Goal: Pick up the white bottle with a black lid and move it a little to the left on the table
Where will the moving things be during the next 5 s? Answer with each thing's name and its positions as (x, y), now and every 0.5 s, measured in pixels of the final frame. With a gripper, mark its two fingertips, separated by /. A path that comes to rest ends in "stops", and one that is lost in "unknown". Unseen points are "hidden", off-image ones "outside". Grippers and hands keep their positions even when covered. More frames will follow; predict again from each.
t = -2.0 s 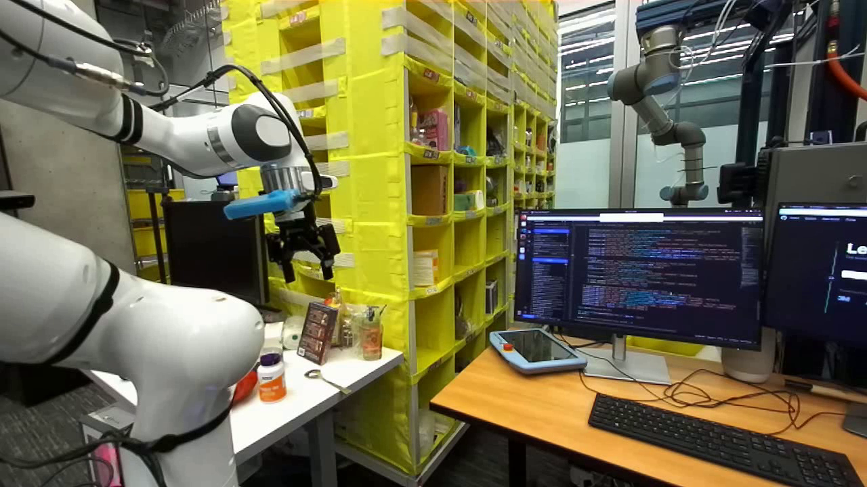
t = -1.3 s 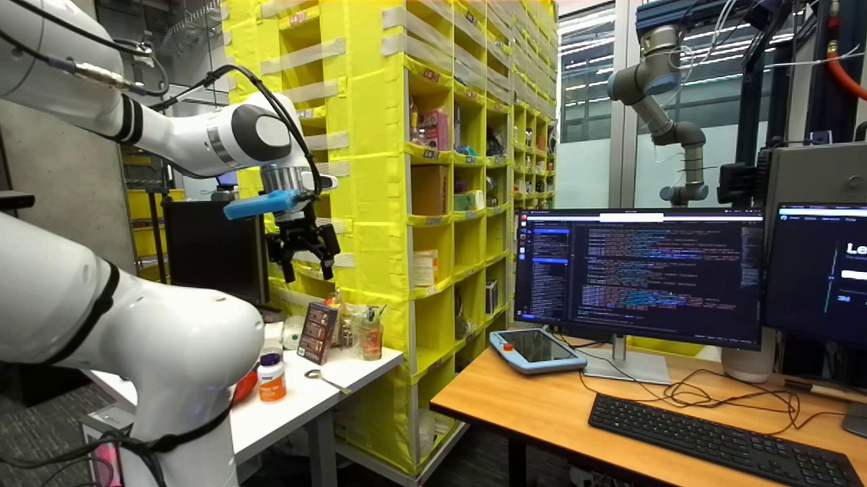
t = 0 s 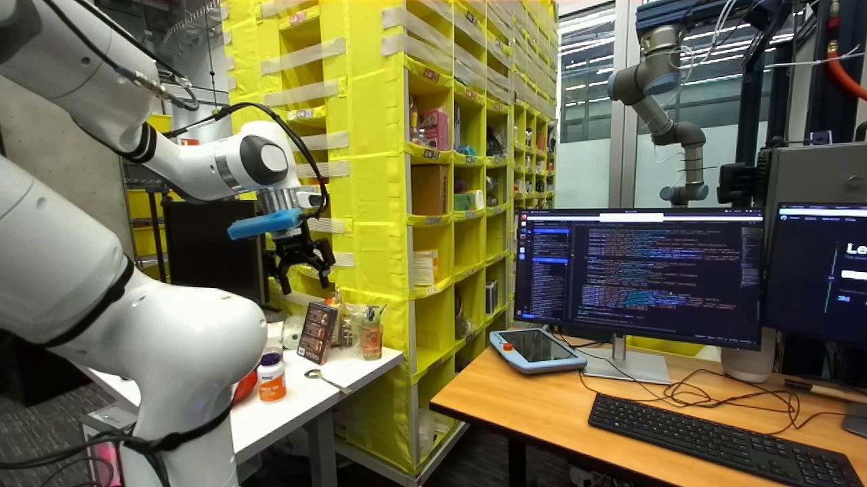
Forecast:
gripper: (326, 289)/(291, 295) (314, 307)/(279, 320) (315, 315)/(280, 330) (308, 343)/(273, 356) (306, 362)/(272, 373) (288, 361)/(253, 374) (279, 363)/(252, 373) (275, 364)/(263, 369) (283, 359)/(256, 369) (286, 351)/(251, 364) (286, 349)/(252, 362)

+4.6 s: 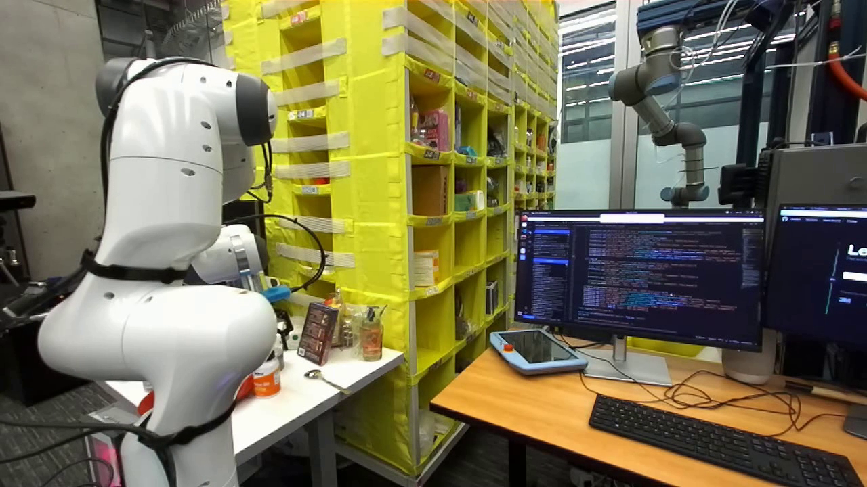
white bottle with dark lid and orange label: (266, 372) (266, 372) (266, 372) (272, 369) (268, 363) (264, 357) (260, 355) (252, 363) (245, 371) (240, 373) (236, 373)
gripper: (286, 350)/(252, 363) (286, 349)/(252, 362) (287, 356)/(254, 368) (287, 360)/(264, 369) (290, 356)/(266, 365) (281, 341)/(257, 352) (264, 339)/(240, 351) (251, 346)/(227, 359) (248, 357)/(224, 370) stops

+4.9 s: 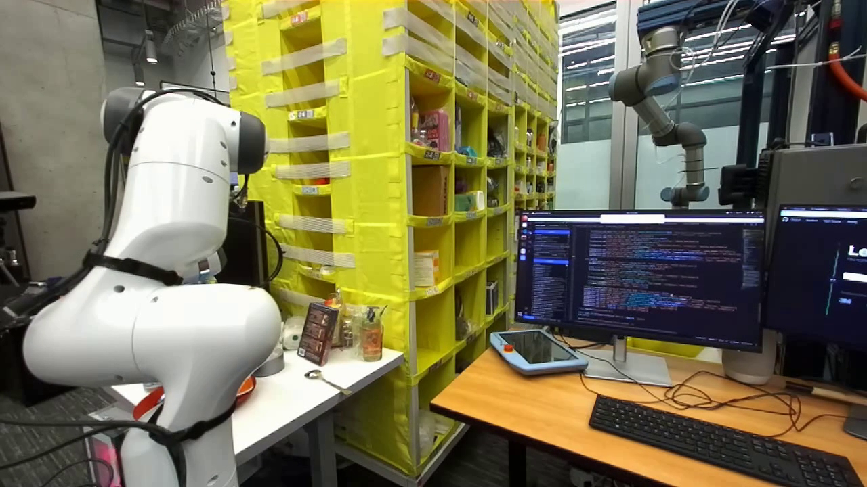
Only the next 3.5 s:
gripper: (247, 359)/(224, 371) (240, 361)/(217, 373) (234, 363)/(212, 375) (234, 357)/(211, 369) (236, 355)/(213, 367) (245, 352)/(213, 368) (254, 352)/(221, 368) (271, 342)/(237, 357)

